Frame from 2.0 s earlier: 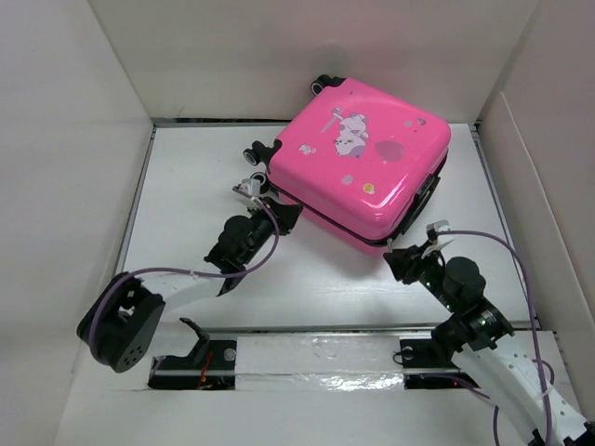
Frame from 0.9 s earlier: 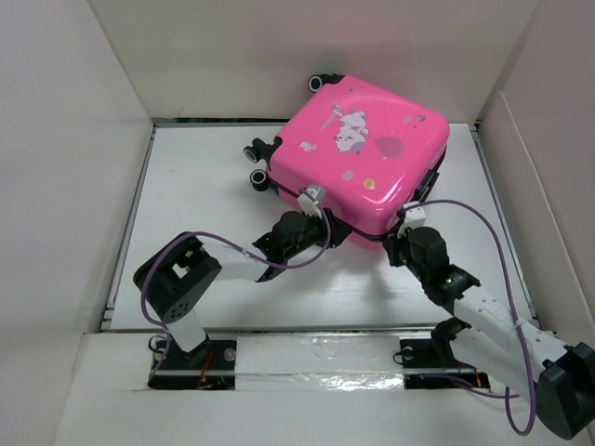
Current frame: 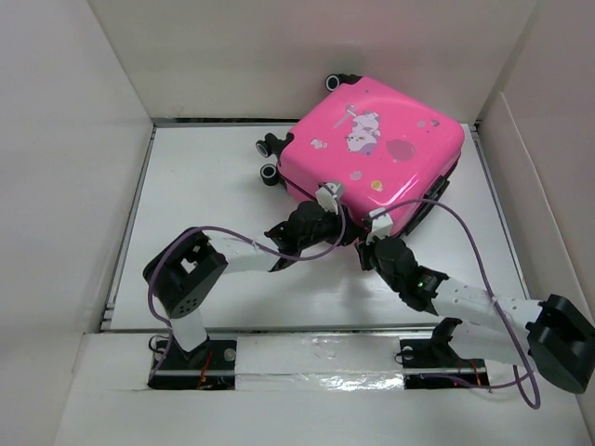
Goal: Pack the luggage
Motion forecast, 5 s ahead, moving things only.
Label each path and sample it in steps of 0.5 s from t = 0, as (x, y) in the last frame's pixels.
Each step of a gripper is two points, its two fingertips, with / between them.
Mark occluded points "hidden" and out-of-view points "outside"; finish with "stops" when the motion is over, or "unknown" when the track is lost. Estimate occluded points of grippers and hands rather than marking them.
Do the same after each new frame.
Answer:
pink hard-shell suitcase: (368, 159) (366, 166) (366, 166) (366, 166) (366, 166) (366, 166) (357, 169) (342, 175) (327, 180) (329, 181) (340, 182)
robot's left gripper: (357, 229)/(361, 230) (288, 188)/(305, 183) (261, 150)/(276, 137) (266, 140)/(282, 127) (269, 137)/(280, 125) (272, 131)/(278, 121) (247, 159)/(253, 150) (226, 192)/(233, 186) (229, 198)/(236, 191) (236, 199)/(243, 193) (254, 207)/(263, 202)
robot's right gripper: (351, 245)/(353, 244) (335, 271)/(335, 271) (340, 277)/(340, 277) (340, 276)/(341, 275) (344, 275)/(345, 274) (343, 278)/(353, 268) (365, 258)/(375, 252) (370, 256)/(382, 251) (371, 252)/(382, 248) (383, 243)/(383, 243) (316, 259)/(316, 259)

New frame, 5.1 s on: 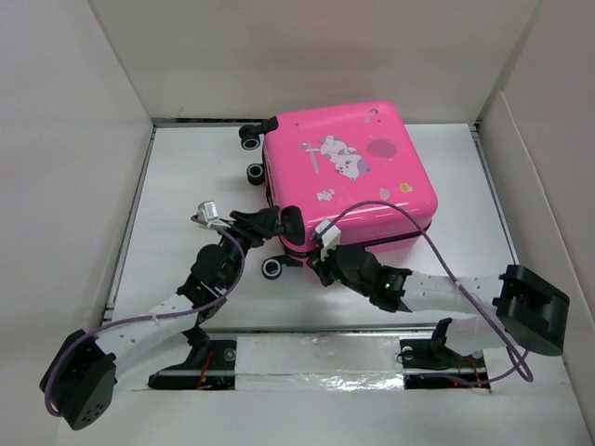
pink hard-shell suitcase: (343, 182) (352, 178) (364, 172) (367, 174) (366, 180) (365, 186) (370, 188) (378, 189) (378, 182) (382, 181) (386, 182)
robot's left gripper: (265, 212)/(275, 208) (312, 229)/(322, 229) (355, 227)/(365, 229) (309, 198)/(327, 199) (242, 177)/(271, 177) (242, 163)/(270, 175) (251, 166)/(268, 175) (266, 185)/(282, 193) (323, 262)/(323, 262) (313, 222)/(332, 231) (273, 209)/(301, 214)
robot's right gripper: (306, 261)/(306, 261) (352, 258)/(352, 258) (350, 261)/(350, 261) (349, 265)/(349, 265) (341, 274)/(341, 274) (337, 278)/(337, 278) (338, 277)/(338, 277) (360, 277)/(360, 277) (393, 260)/(393, 260) (409, 256)/(409, 256) (408, 257)/(408, 257)

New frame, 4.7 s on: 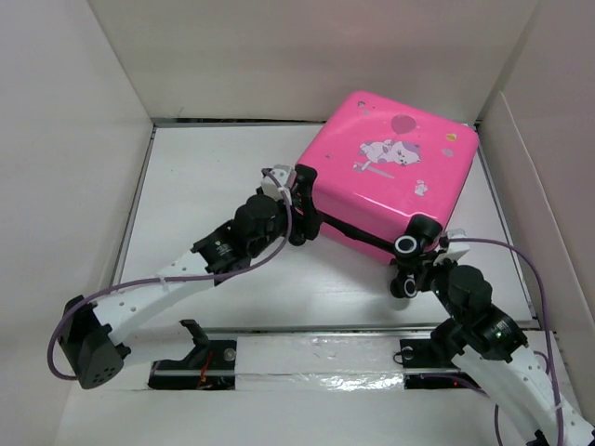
pink hard-shell suitcase: (385, 182) (386, 182) (386, 181) (381, 180) (356, 182) (365, 179) (377, 185) (385, 196) (399, 186) (390, 183) (392, 185)
robot's left gripper: (295, 209)/(320, 215) (278, 202)/(306, 209) (273, 191)/(298, 200) (281, 191)/(294, 197) (276, 226)/(289, 228) (293, 231)/(308, 232) (329, 234)/(341, 235) (324, 244)/(335, 245) (348, 233)/(360, 233) (329, 220)/(340, 219) (334, 241)/(347, 245)
robot's right gripper: (411, 256)/(411, 256) (406, 256)/(406, 256) (402, 256)/(402, 256) (399, 256)/(399, 256) (402, 253)/(402, 253) (379, 241)/(379, 241) (322, 246)/(322, 246) (324, 251)/(324, 251) (333, 248)/(333, 248) (301, 253)/(313, 241) (326, 258)/(346, 238)

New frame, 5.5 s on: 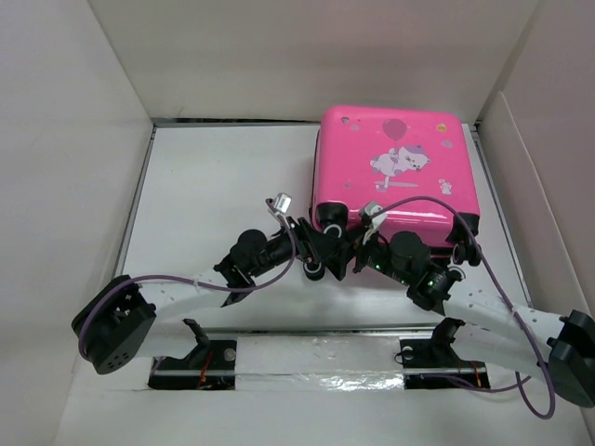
robot's left gripper: (332, 238)/(344, 241) (330, 238)/(339, 240) (327, 233)/(338, 234) (326, 232)/(336, 232) (325, 229)/(333, 228) (299, 222)/(304, 223) (312, 250)/(318, 252) (322, 236)/(328, 238) (319, 229)/(325, 230) (325, 228)/(325, 228) (311, 223)/(311, 223)
robot's right gripper: (320, 252)/(341, 233) (324, 248)/(348, 230) (319, 246)/(345, 227) (318, 242)/(341, 226) (319, 234)/(336, 223) (320, 231)/(337, 220) (321, 229)/(337, 219) (321, 228)/(337, 218) (321, 228)/(336, 217) (320, 228)/(336, 217) (326, 233)/(341, 221)

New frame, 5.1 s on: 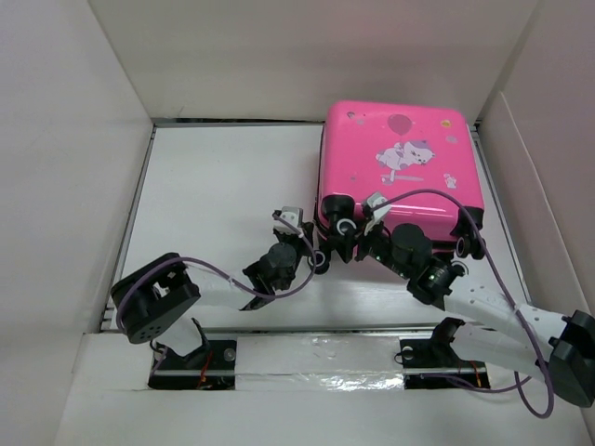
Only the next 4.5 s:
pink hard-shell suitcase: (398, 183) (396, 188) (389, 189) (395, 193) (402, 194) (409, 193) (409, 192) (408, 191) (386, 192) (372, 193)
robot's left gripper: (308, 221)/(308, 221) (284, 185)/(284, 185) (283, 194)/(283, 194) (290, 222)/(300, 225) (306, 240)/(314, 245) (325, 235)/(332, 241) (334, 235)/(336, 236) (329, 228)/(329, 228) (279, 201)/(297, 202) (224, 200)/(245, 190)
robot's right gripper: (327, 236)/(342, 224) (324, 247)/(337, 232) (315, 249)/(326, 232) (324, 252)/(335, 235) (365, 259)/(379, 246) (363, 258)/(378, 245) (362, 255)/(377, 243) (362, 255)/(376, 242) (328, 251)/(341, 237) (289, 255)/(307, 225)

